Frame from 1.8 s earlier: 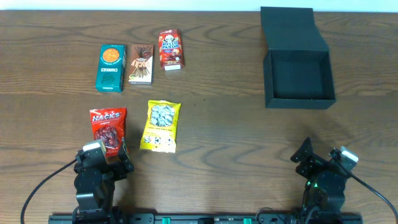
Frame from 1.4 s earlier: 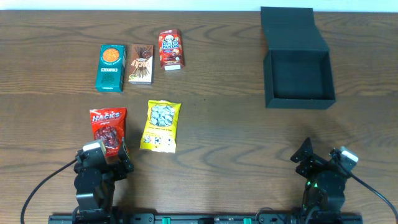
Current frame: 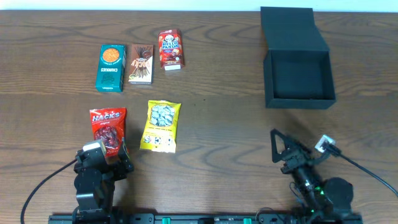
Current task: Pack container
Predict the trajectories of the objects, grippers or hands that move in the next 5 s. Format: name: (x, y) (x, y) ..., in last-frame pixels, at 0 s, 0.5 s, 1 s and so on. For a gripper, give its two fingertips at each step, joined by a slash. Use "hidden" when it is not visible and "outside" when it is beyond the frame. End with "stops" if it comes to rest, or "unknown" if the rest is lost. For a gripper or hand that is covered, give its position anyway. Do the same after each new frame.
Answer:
black box with open lid: (297, 59) (297, 59) (297, 59) (292, 59) (284, 60) (275, 61) (251, 61) (235, 63) (223, 64) (216, 65) (212, 65)
robot's right gripper: (273, 131)/(284, 135) (273, 91)/(295, 99) (276, 58)/(302, 63) (258, 76)/(278, 77) (266, 80)/(270, 81) (253, 82)/(253, 82) (223, 86)/(223, 86) (209, 88)/(209, 88) (196, 89)/(196, 89) (187, 90)/(187, 90) (180, 92)/(180, 92)

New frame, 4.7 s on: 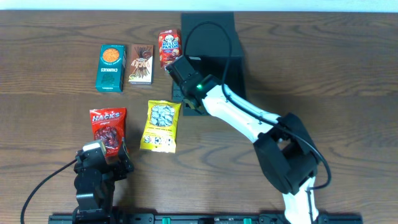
robot's left gripper: (92, 152)/(122, 144) (92, 152)/(122, 144) (92, 152)/(122, 144) (92, 152)/(122, 144) (92, 152)/(122, 144) (92, 152)/(122, 144) (92, 152)/(122, 144) (92, 152)/(122, 144) (109, 152)/(132, 142) (115, 137)/(133, 129) (88, 103)/(116, 88)
robot's right gripper: (183, 90)/(183, 90) (184, 94)/(184, 94) (183, 92)/(194, 93) (166, 61)/(197, 58) (153, 27)/(183, 15) (148, 51)/(173, 39) (152, 62)/(177, 52) (221, 30)/(252, 26) (225, 61)/(256, 53) (223, 51)/(255, 40) (218, 27)/(250, 14)

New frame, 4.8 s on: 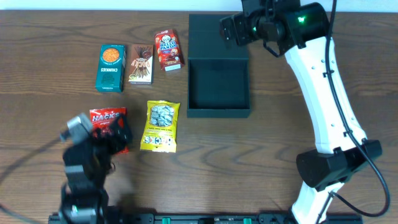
teal Chunkies cookie box: (111, 68) (111, 68) (111, 68) (111, 68) (111, 68) (111, 64) (127, 57) (170, 60) (202, 70) (221, 84) (226, 87)
robot's left gripper: (98, 126)/(121, 112) (85, 62)/(116, 57) (85, 54)/(114, 53) (94, 63)/(121, 65) (99, 71)/(125, 73) (102, 70)/(122, 71) (97, 44)/(118, 44) (154, 52)/(173, 55) (207, 73)/(227, 78) (210, 82)/(231, 83) (211, 77)/(236, 78)
robot's right gripper: (219, 32)/(251, 20) (223, 27)/(255, 15) (224, 28)/(256, 16) (224, 29)/(256, 17) (224, 30)/(256, 18) (224, 30)/(256, 18) (254, 22)/(289, 14) (320, 25)/(360, 26) (339, 31)/(380, 35) (338, 31)/(379, 35) (336, 31)/(375, 34)

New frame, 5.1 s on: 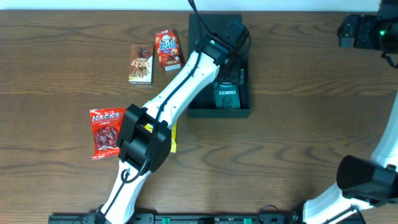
robot's left gripper: (211, 77)/(236, 78) (140, 12)/(161, 4) (80, 14)/(108, 1) (79, 14)/(110, 1) (79, 15)/(110, 3) (79, 16)/(110, 4) (100, 43)/(127, 35) (106, 60)/(133, 53) (109, 71)/(135, 64) (117, 72)/(144, 68) (125, 72)/(150, 70)
robot's right gripper: (334, 31)/(373, 34) (284, 43)/(312, 41) (208, 70)/(208, 70) (200, 90)/(200, 90) (215, 87)/(215, 87) (220, 86)/(220, 86) (265, 40)/(265, 40) (262, 81)/(262, 81) (249, 82)/(249, 82) stops

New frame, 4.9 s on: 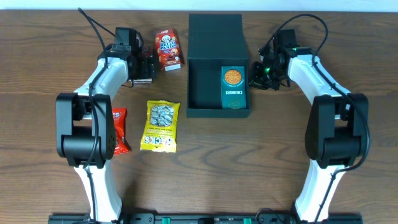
brown Pocky box: (141, 64) (141, 64) (141, 64) (142, 58) (152, 38) (194, 60) (209, 78) (208, 84) (206, 90) stops
robot's left gripper: (124, 73)/(150, 70) (127, 73)/(152, 71) (128, 74)/(151, 73) (129, 71)/(149, 70) (140, 45)/(161, 45) (186, 70)/(207, 72) (194, 86)/(215, 84) (195, 89)/(215, 86) (191, 91)/(219, 89) (186, 54)/(216, 51) (147, 34)/(171, 25)
robot's right gripper: (248, 83)/(248, 83) (248, 83)/(248, 83) (248, 83)/(248, 83) (248, 84)/(248, 84) (258, 82)/(258, 82) (282, 80)/(282, 80) (283, 82)/(283, 82) stops

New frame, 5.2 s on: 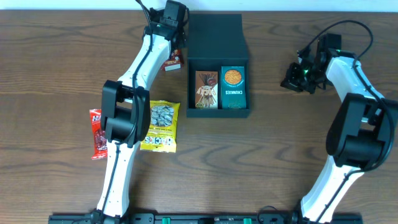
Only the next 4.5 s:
red Hello Panda box: (169, 50) (169, 50) (167, 50) (166, 50) (160, 42) (173, 35) (206, 55) (225, 80) (227, 93) (226, 93)
robot's left gripper: (151, 45)/(175, 38) (153, 51)/(177, 45) (154, 58)/(178, 54) (154, 58)/(176, 55) (147, 48)/(168, 45) (155, 35)/(175, 33) (201, 59)/(221, 60) (219, 80)/(239, 81) (219, 86)/(241, 86) (206, 63)/(230, 62)
robot's right gripper: (283, 84)/(283, 84) (282, 84)/(282, 84) (282, 84)/(282, 84) (282, 84)/(282, 84) (277, 83)/(277, 83) (277, 78)/(277, 78) (278, 77)/(278, 77) (284, 80)/(284, 80) (283, 81)/(283, 81) (284, 85)/(284, 85)

